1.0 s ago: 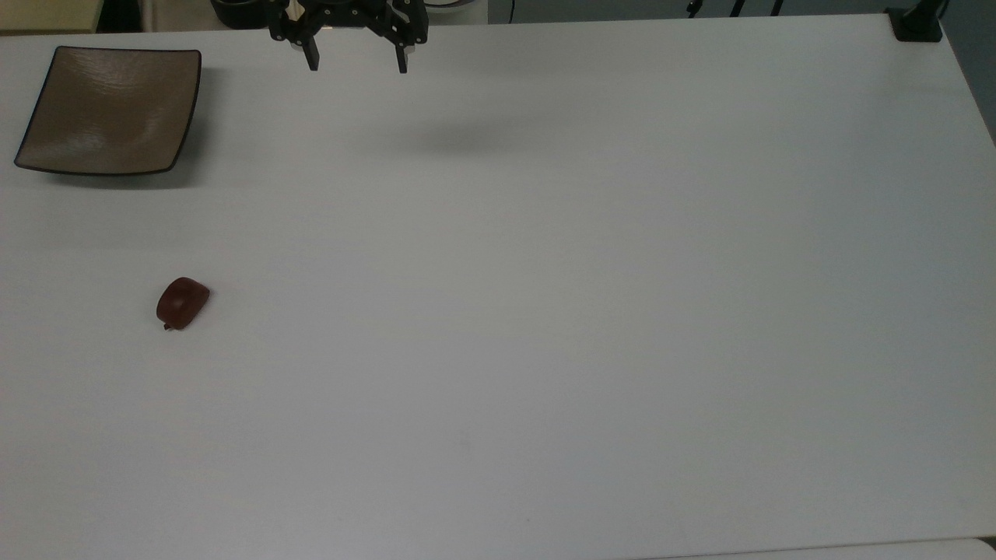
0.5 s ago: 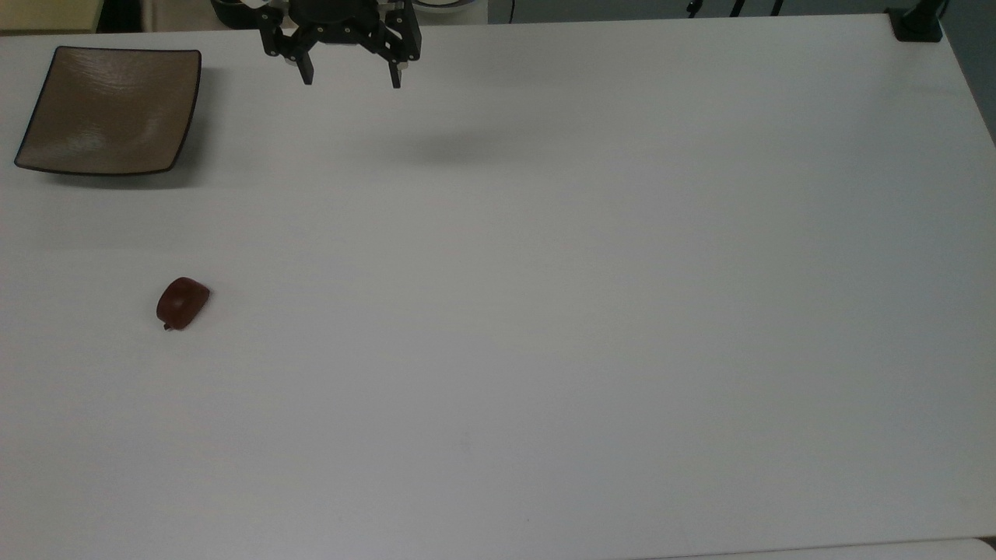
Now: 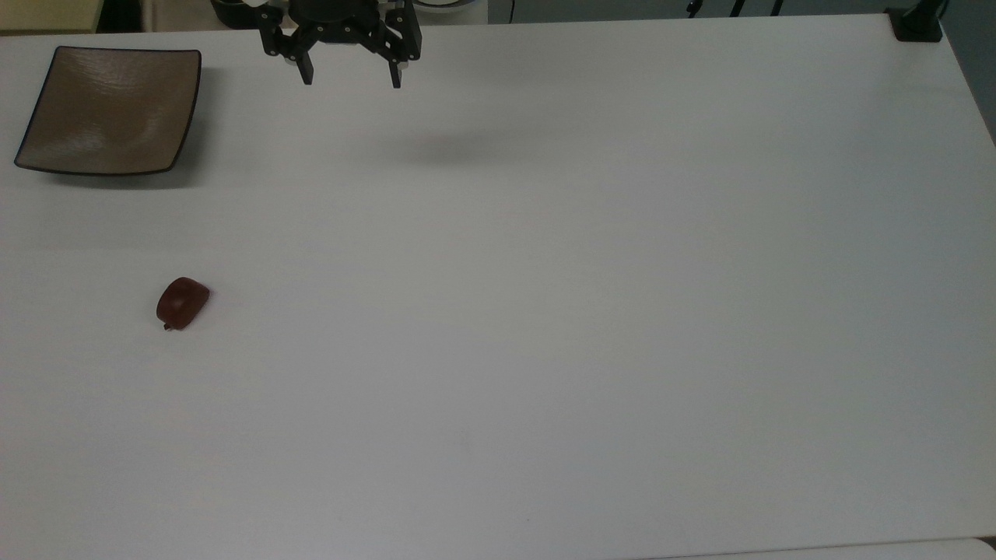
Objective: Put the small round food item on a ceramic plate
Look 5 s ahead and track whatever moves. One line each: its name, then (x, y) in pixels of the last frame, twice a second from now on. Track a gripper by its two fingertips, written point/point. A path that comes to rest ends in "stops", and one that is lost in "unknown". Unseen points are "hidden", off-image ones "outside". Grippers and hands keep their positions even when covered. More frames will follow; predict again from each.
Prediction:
small reddish-brown food item: (182, 303) (182, 303) (182, 303) (182, 303) (182, 303) (182, 303) (182, 303) (181, 303) (176, 304) (165, 265) (152, 166)
gripper: (313, 80)/(394, 82) (303, 78)/(384, 82) (285, 91)/(368, 97) (261, 158)/(342, 170) (192, 186)/(264, 215) (153, 214)/(212, 251) (151, 275)/(200, 315) (159, 285)/(209, 324) (178, 307)/(195, 320) (162, 271)/(176, 281) (149, 158)/(168, 166)

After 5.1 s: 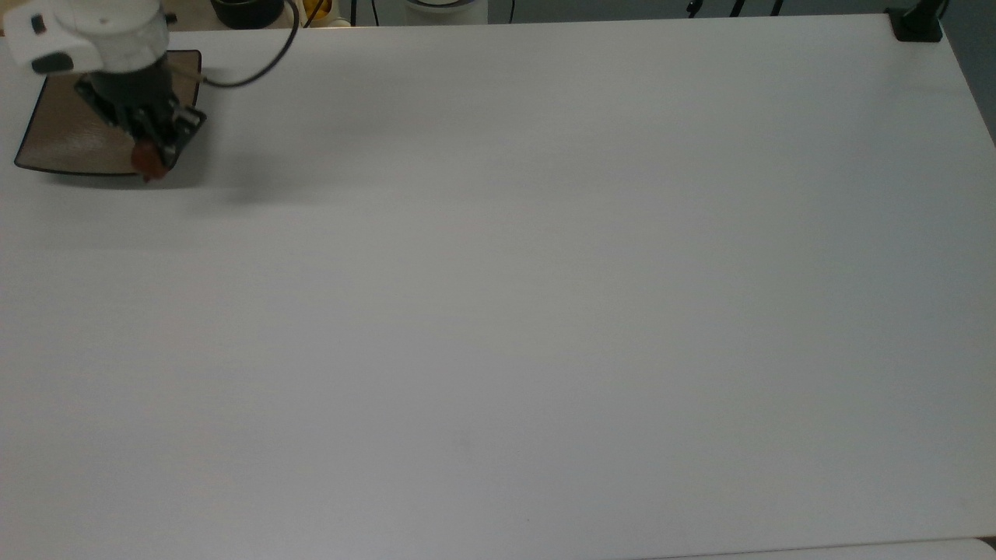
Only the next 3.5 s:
small reddish-brown food item: (151, 156) (149, 86) (138, 121) (132, 117) stops
gripper: (149, 148)/(168, 156) (148, 84)/(166, 89) (122, 109)/(160, 121) (93, 92)/(159, 113) (142, 39)/(215, 54) (301, 57)/(384, 64) (316, 77)/(396, 83) unknown

